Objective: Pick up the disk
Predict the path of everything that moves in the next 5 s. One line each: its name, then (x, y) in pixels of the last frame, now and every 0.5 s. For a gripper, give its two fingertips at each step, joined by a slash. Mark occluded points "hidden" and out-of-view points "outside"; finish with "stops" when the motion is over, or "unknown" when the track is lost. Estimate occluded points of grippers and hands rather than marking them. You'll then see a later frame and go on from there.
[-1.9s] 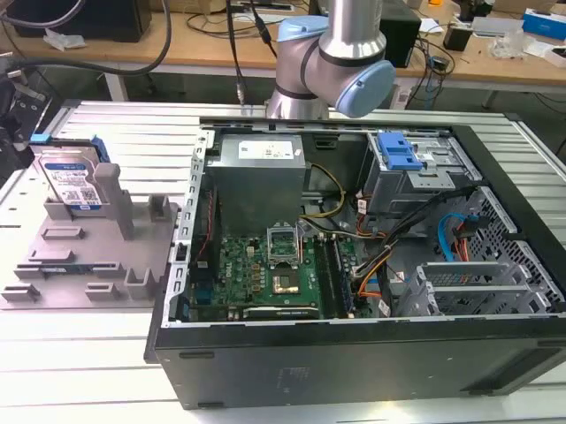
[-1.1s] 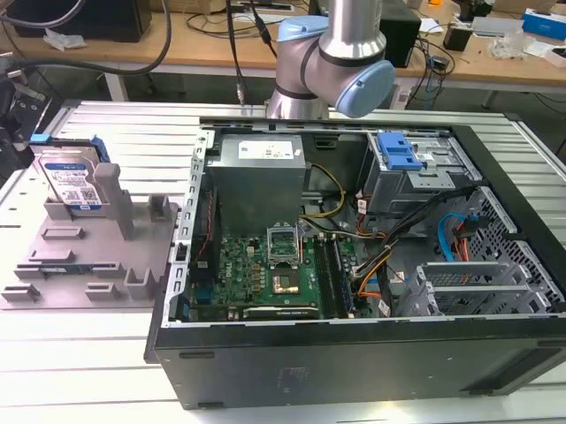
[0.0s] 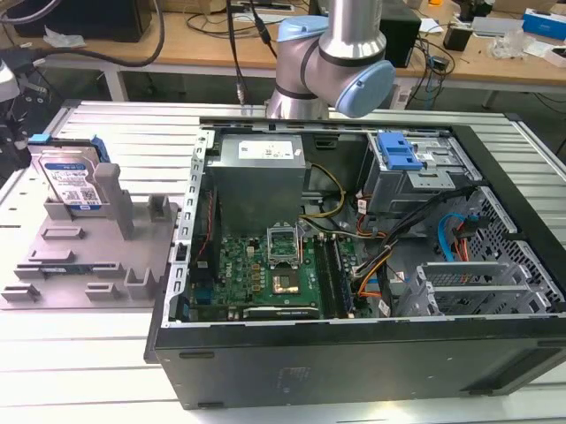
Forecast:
black two-finger gripper: (25, 166)/(0, 166) (24, 166)/(0, 168) (31, 164)/(0, 172) (36, 161)/(0, 175) (41, 158)/(0, 178) (39, 157)/(0, 179) (38, 157)/(1, 181) (36, 156)/(2, 182) (33, 156)/(5, 183) (32, 155)/(7, 183) (32, 155)/(11, 182)

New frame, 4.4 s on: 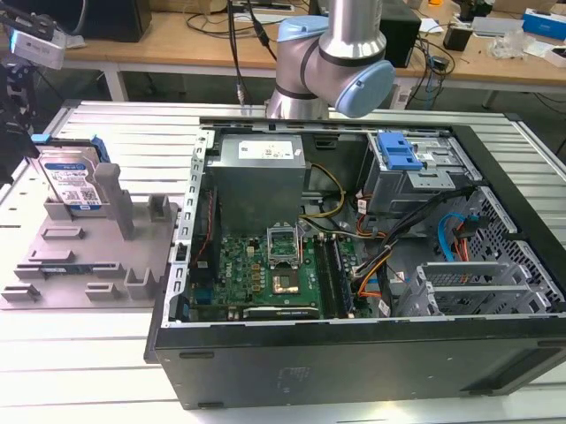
black two-finger gripper: (32, 155)/(6, 183) (32, 155)/(10, 182) (35, 151)/(15, 177) (40, 141)/(21, 166) (45, 132)/(27, 155) (49, 121)/(31, 143) (46, 118)/(28, 140) (42, 119)/(25, 140) stops

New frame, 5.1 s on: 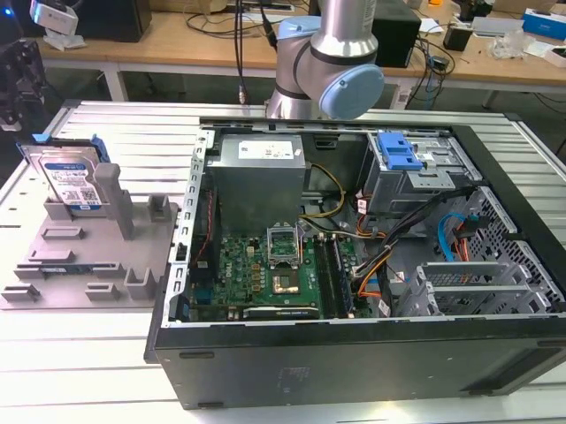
black two-finger gripper: (43, 123)/(27, 144) (44, 125)/(28, 146) (45, 127)/(29, 148) (47, 130)/(31, 151) (47, 132)/(31, 153) (47, 133)/(32, 154) (47, 134)/(32, 155) (49, 136)/(34, 157) stops

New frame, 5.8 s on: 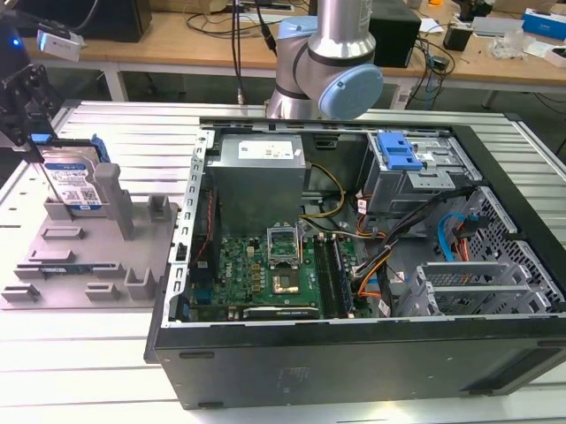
black two-finger gripper: (50, 140)/(36, 162) (51, 142)/(37, 163) (51, 143)/(37, 164) (51, 145)/(38, 166) (50, 148)/(40, 165) (49, 152)/(42, 164) stops

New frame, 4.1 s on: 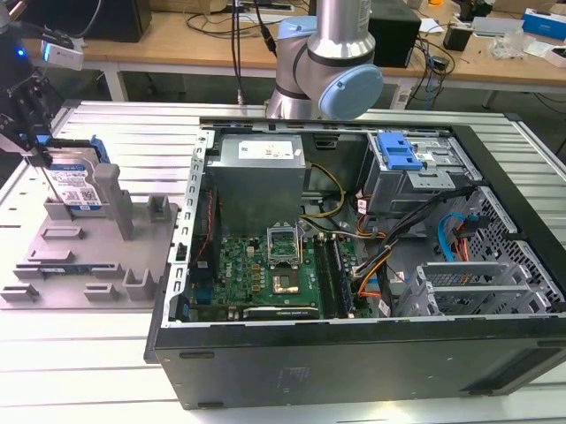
hard disk in blue caddy: (73, 177) (73, 177) (72, 174) (70, 170) (67, 164) (64, 154) (59, 143) (55, 132) (50, 121) (45, 109) (40, 93)
black two-finger gripper: (48, 155)/(42, 164) (48, 155)/(42, 164) (47, 152)/(42, 162) (45, 148)/(40, 158) (41, 140)/(36, 150) (36, 129)/(30, 138) (29, 116)/(23, 126) (23, 103)/(17, 113) (16, 91)/(10, 101) (11, 77)/(5, 86) (7, 58)/(3, 67)

